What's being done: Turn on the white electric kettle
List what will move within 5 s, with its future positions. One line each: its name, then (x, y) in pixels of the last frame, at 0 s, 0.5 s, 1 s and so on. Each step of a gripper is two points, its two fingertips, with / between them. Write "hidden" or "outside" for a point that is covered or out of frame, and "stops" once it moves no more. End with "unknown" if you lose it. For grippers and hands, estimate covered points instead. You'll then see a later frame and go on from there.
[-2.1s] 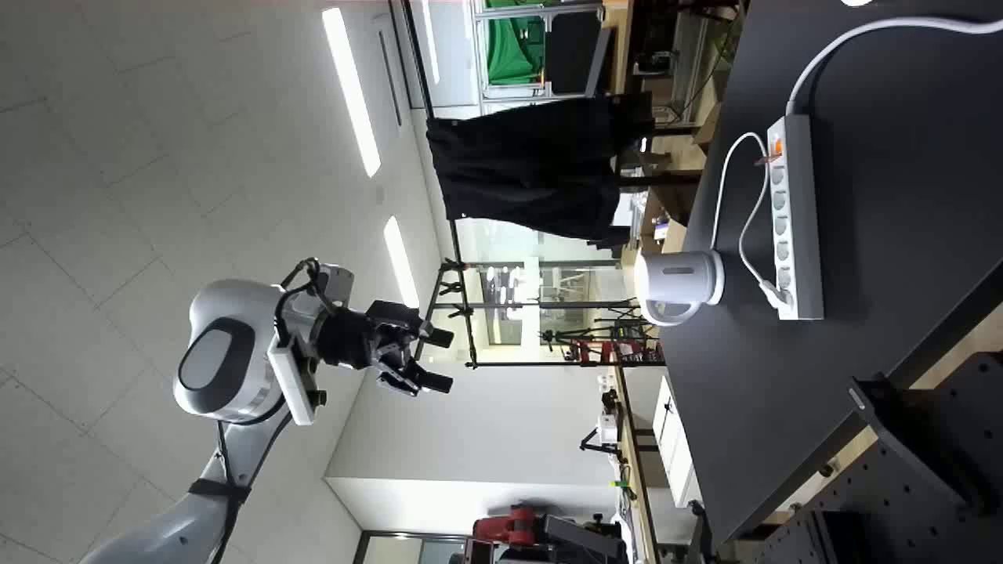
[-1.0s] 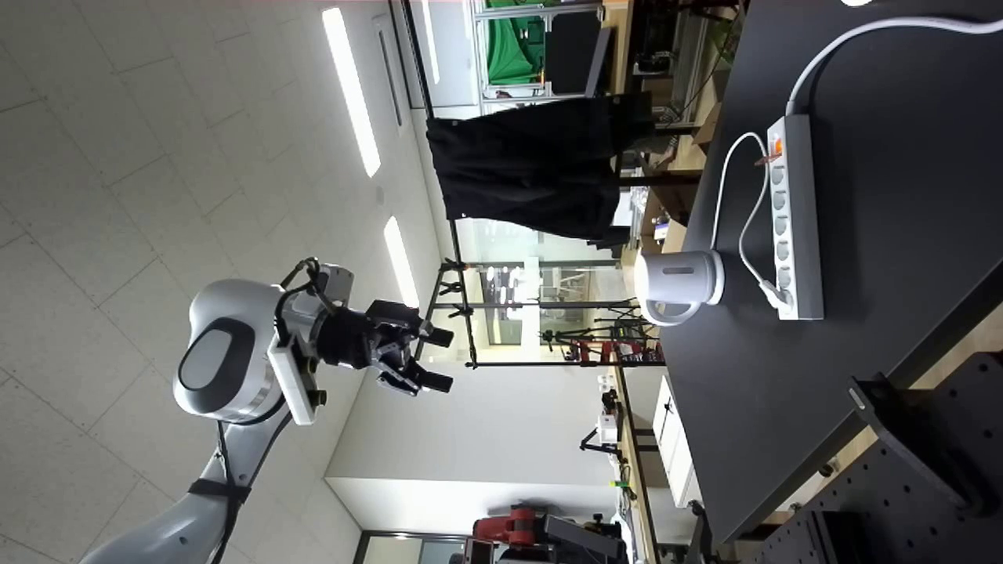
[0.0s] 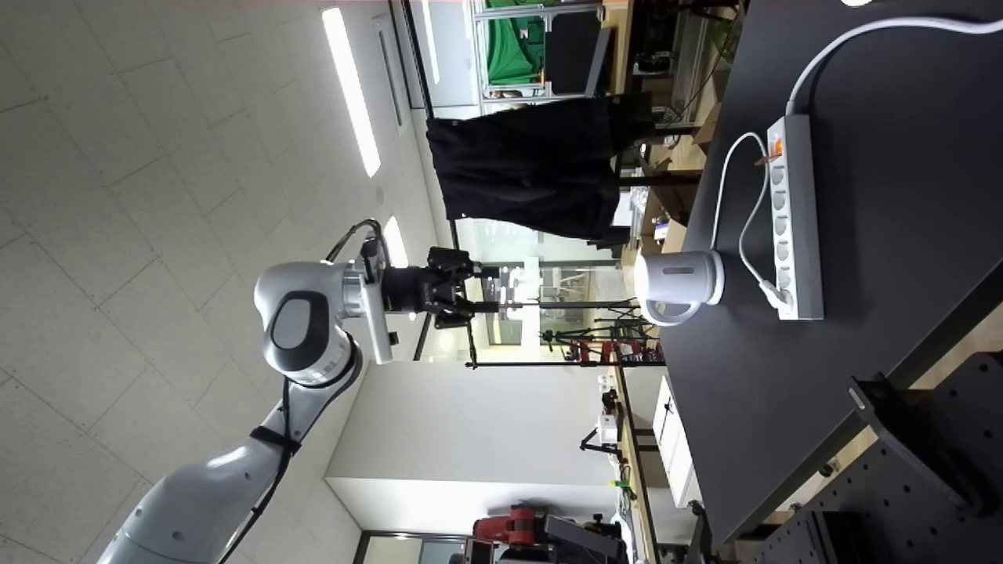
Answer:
robot gripper: (500, 273)/(498, 307) (516, 256)/(516, 269) (522, 248)/(525, 252) (523, 247)/(526, 252) (523, 246)/(525, 249) (534, 251)/(537, 256) (558, 277)/(560, 282) (585, 298)/(586, 301) (589, 299)/(591, 302) (590, 300)/(592, 303) (599, 303)/(600, 306)

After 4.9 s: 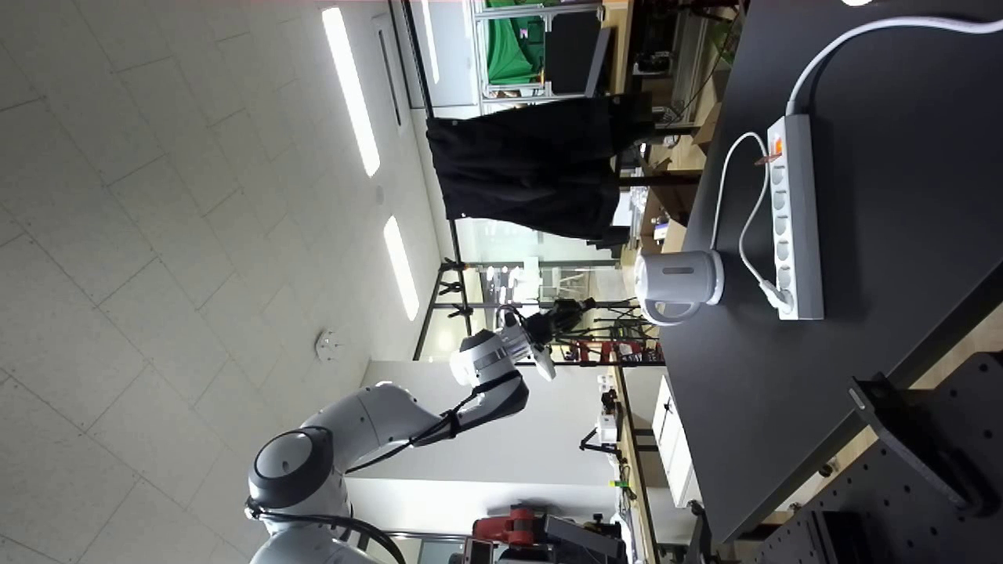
robot gripper: (594, 301)/(596, 304) (612, 307)/(614, 310) (625, 309)/(627, 312) (632, 309)/(633, 313) (635, 310)/(637, 314) (639, 309)/(643, 312) (640, 307)/(643, 311) (641, 306)/(644, 309) (637, 304)/(640, 309) (622, 300)/(623, 309) (607, 295)/(606, 310)

